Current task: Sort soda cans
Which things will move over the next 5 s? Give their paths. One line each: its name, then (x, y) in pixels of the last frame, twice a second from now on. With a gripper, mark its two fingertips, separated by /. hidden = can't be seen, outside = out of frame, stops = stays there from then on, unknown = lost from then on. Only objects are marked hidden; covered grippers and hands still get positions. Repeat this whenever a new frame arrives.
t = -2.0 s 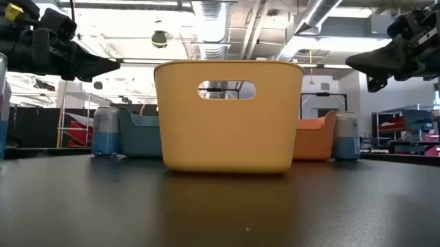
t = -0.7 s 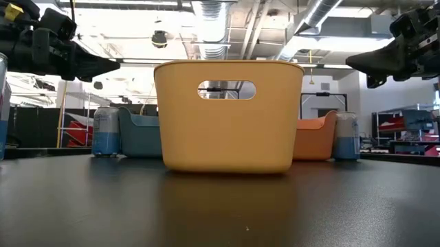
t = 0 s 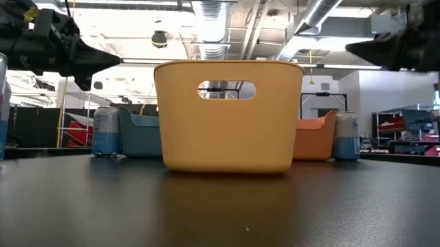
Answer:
silver and blue soda can: (106, 132) (106, 132) (106, 132) (106, 132) (106, 132) (106, 129) (109, 112) (129, 77) (157, 106) (157, 128) (160, 132)
left gripper: (122, 60)/(120, 62) (119, 38)/(118, 40) (123, 44)/(118, 51) (119, 82)/(106, 83) (111, 111)/(99, 107) (110, 118)/(100, 112) (112, 101)/(103, 96) (131, 67)/(121, 65) (159, 95)/(149, 92) (160, 118)/(148, 113) (163, 119)/(151, 114)
right gripper: (345, 46)/(346, 48) (342, 36)/(344, 38) (338, 26)/(339, 33) (321, 35)/(325, 53) (311, 43)/(317, 65) (311, 43)/(317, 65) (312, 45)/(316, 64) (312, 44)/(316, 62) (312, 48)/(317, 65) (312, 60)/(318, 77) (312, 61)/(318, 78)

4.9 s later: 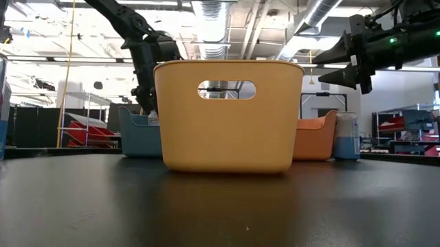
silver and blue soda can: (346, 137) (346, 137) (346, 137) (346, 137) (346, 137) (346, 137) (346, 136) (347, 131) (354, 109) (360, 87) (324, 70)
left gripper: (163, 120)/(151, 115) (164, 108)/(152, 105) (169, 76)/(159, 77) (178, 59)/(168, 67) (182, 63)/(171, 69) (183, 60)/(172, 69) (184, 57)/(173, 67) (186, 57)/(175, 67) (200, 59)/(188, 68) (214, 60)/(200, 70) (234, 48)/(229, 61)
right gripper: (312, 61)/(318, 79) (312, 55)/(317, 74) (312, 44)/(319, 62) (324, 64)/(337, 69) (339, 100)/(348, 99) (347, 119)/(356, 113) (344, 127)/(355, 117) (347, 122)/(357, 113) (354, 97)/(367, 90) (361, 72)/(376, 68) (327, 54)/(342, 48)

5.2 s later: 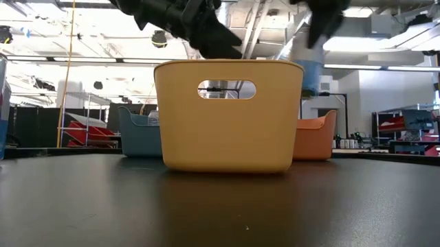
silver and blue soda can: (306, 64) (256, 49) (234, 41) (237, 45) (219, 47) (185, 78) (159, 104) (162, 107) (166, 100) stops
left gripper: (242, 43)/(242, 56) (247, 32)/(243, 47) (249, 33)/(240, 43) (246, 40)/(237, 49) (229, 42)/(221, 50) (195, 73)/(187, 78) (169, 99)/(160, 100) (174, 101)/(164, 102) (180, 89)/(170, 93) stops
right gripper: (309, 48)/(324, 41) (258, 43)/(276, 38) (241, 27)/(258, 31) (244, 30)/(261, 33) (244, 19)/(256, 30) (239, 16)/(253, 28) (234, 13)/(248, 26) (216, 16)/(231, 31) (179, 46)/(195, 60) (170, 57)/(185, 71) (159, 67)/(175, 82)

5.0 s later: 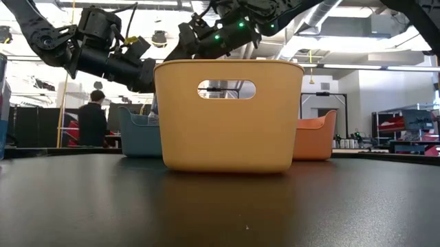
silver and blue soda can: (166, 100) (166, 100) (166, 100) (166, 100) (167, 98) (167, 95) (162, 99) (155, 107) (154, 115) (156, 122) (160, 132)
left gripper: (179, 91)/(169, 94) (179, 92)/(169, 95) (179, 93)/(169, 95) (179, 91)/(169, 94) (180, 85)/(170, 89) (177, 88)/(166, 92) (161, 72)/(151, 76) (146, 54)/(136, 59) (144, 56)/(134, 62) stops
right gripper: (159, 67)/(175, 82) (159, 68)/(175, 82) (159, 69)/(175, 83) (159, 69)/(175, 83) (158, 70)/(174, 83) (156, 71)/(172, 83) (153, 79)/(168, 87) (148, 91)/(163, 96) (144, 100)/(160, 104) (146, 95)/(164, 101) (151, 74)/(170, 83)

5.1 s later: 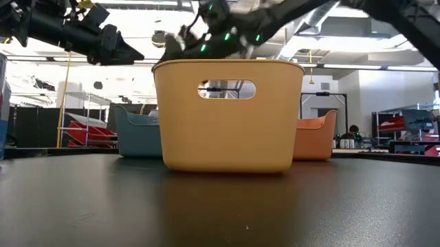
yellow plastic bin: (228, 117) (228, 117) (230, 116) (232, 115) (239, 113) (229, 113) (208, 115) (211, 111) (214, 106) stops
left gripper: (144, 58)/(134, 63) (154, 88)/(144, 91) (149, 78)/(140, 81) (145, 70)/(138, 73) stops
right gripper: (152, 70)/(172, 80) (201, 74)/(219, 82) (190, 94)/(208, 99) (180, 110)/(199, 114) (176, 113)/(196, 116) (176, 118)/(194, 121) (181, 126)/(197, 127) (186, 125)/(201, 127) (187, 123)/(203, 125) (188, 129)/(203, 130) (185, 124)/(200, 125)

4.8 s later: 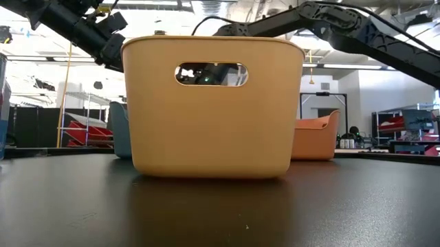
yellow plastic bin: (212, 107) (212, 107) (214, 95) (215, 91) (215, 87) stops
left gripper: (145, 72)/(137, 75) (145, 72)/(137, 75) (143, 73)/(135, 76) (143, 73)/(135, 76) (142, 73)/(135, 76) (142, 73)/(135, 76) (142, 73)/(135, 76) (142, 73)/(135, 76) (142, 73)/(135, 76) (145, 71)/(138, 74) (158, 63)/(150, 67)
right gripper: (184, 123)/(199, 125) (186, 125)/(201, 126) (192, 110)/(209, 112) (194, 116)/(210, 118) (195, 123)/(211, 124) (197, 121)/(212, 122) (199, 106)/(214, 108) (195, 127)/(210, 129) (192, 132)/(207, 133) (190, 118)/(207, 120) (196, 82)/(213, 84)

